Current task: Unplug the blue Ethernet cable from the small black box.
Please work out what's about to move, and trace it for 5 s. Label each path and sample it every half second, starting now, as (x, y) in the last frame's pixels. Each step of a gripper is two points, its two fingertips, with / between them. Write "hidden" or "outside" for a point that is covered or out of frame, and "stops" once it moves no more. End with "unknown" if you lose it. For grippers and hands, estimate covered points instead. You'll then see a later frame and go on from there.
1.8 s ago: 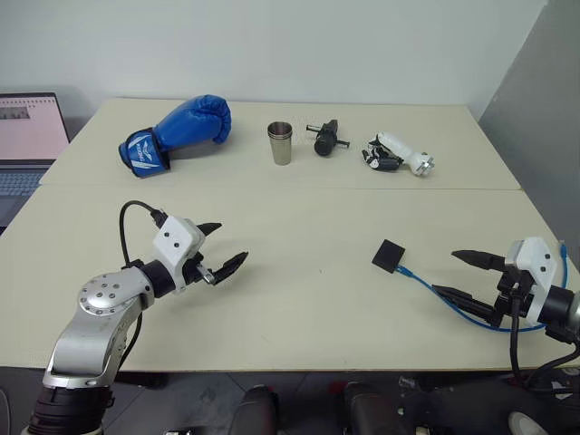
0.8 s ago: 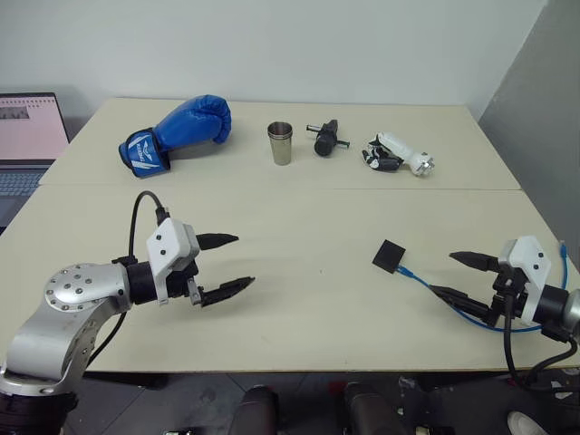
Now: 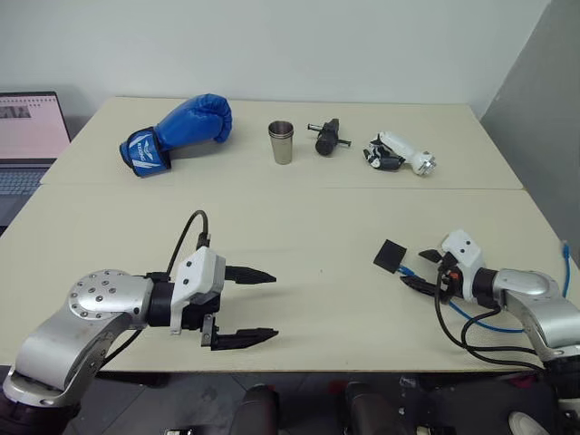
small black box: (389, 256) (390, 255) (383, 246) (357, 228) (310, 212) (287, 212) (281, 215) (281, 221) (281, 229) (279, 233) (276, 231)
blue Ethernet cable: (497, 303) (497, 303) (492, 294) (470, 275) (433, 253) (415, 246) (411, 246) (410, 248) (410, 253) stops
left gripper: (276, 279)/(279, 332) (285, 279)/(284, 335) (279, 255)/(281, 305) (266, 229)/(275, 267) (263, 215)/(275, 236) (273, 212)/(283, 225) (278, 214)/(285, 222) (278, 220)/(283, 228) (277, 226)/(281, 237) (275, 229)/(278, 243) (272, 227)/(275, 240)
right gripper: (418, 254)/(400, 277) (404, 265)/(400, 271) (398, 256)/(394, 263) (373, 237)/(370, 244) (329, 215)/(329, 224) (307, 212)/(309, 222) (302, 214)/(304, 224) (306, 218)/(306, 232) (314, 226)/(310, 244) (316, 231)/(310, 251) (308, 226)/(300, 249)

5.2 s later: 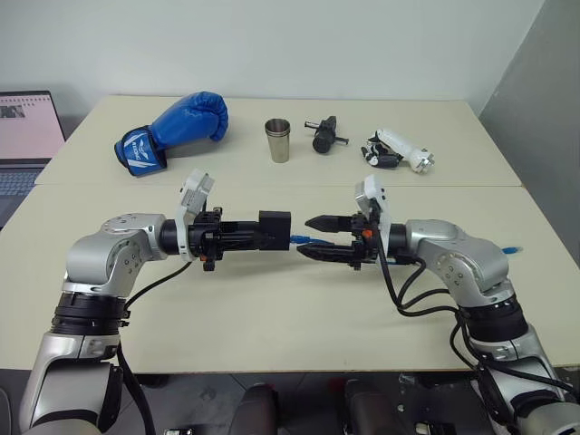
small black box: (275, 230) (276, 226) (277, 225) (277, 225) (273, 229) (260, 237) (262, 232) (261, 216) (227, 195) (214, 216) (214, 219)
blue Ethernet cable: (405, 253) (406, 251) (406, 250) (405, 251) (403, 257) (409, 259) (423, 245) stops
left gripper: (271, 227)/(275, 239) (273, 222)/(276, 235) (273, 221)/(277, 233) (274, 222)/(277, 233) (270, 226)/(274, 238) (257, 233)/(261, 245) (260, 229)/(264, 240) (259, 214)/(264, 223) (225, 194)/(232, 201) (212, 216)/(220, 222) (206, 217)/(222, 223)
right gripper: (304, 223)/(296, 248) (300, 226)/(291, 247) (298, 224)/(291, 243) (299, 228)/(294, 240) (305, 234)/(299, 242) (330, 231)/(325, 238) (361, 194)/(354, 201) (367, 201)/(347, 216) (324, 206)/(310, 242) (319, 217)/(306, 252) (317, 218)/(305, 254)

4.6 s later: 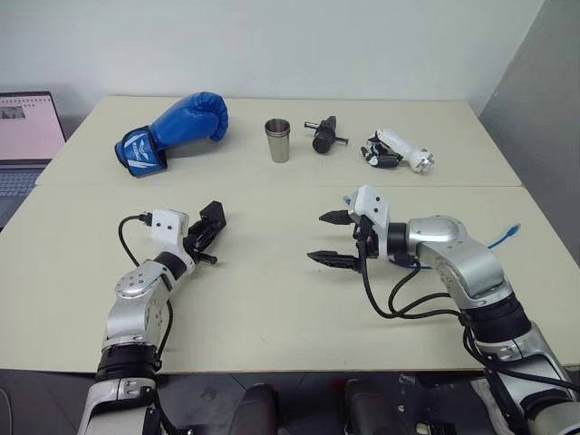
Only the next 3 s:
small black box: (213, 216) (214, 219) (216, 223) (215, 223) (214, 223) (222, 231) (233, 241)
left gripper: (211, 216)/(219, 222) (205, 217)/(223, 223) (198, 218)/(226, 224) (190, 215)/(222, 222) (182, 211)/(214, 220) (169, 208)/(202, 224) (151, 208)/(183, 231)
right gripper: (318, 218)/(306, 254) (316, 218)/(305, 254) (314, 218)/(304, 255) (316, 218)/(306, 256) (322, 219)/(312, 257) (342, 218)/(333, 257) (368, 216)/(359, 256)

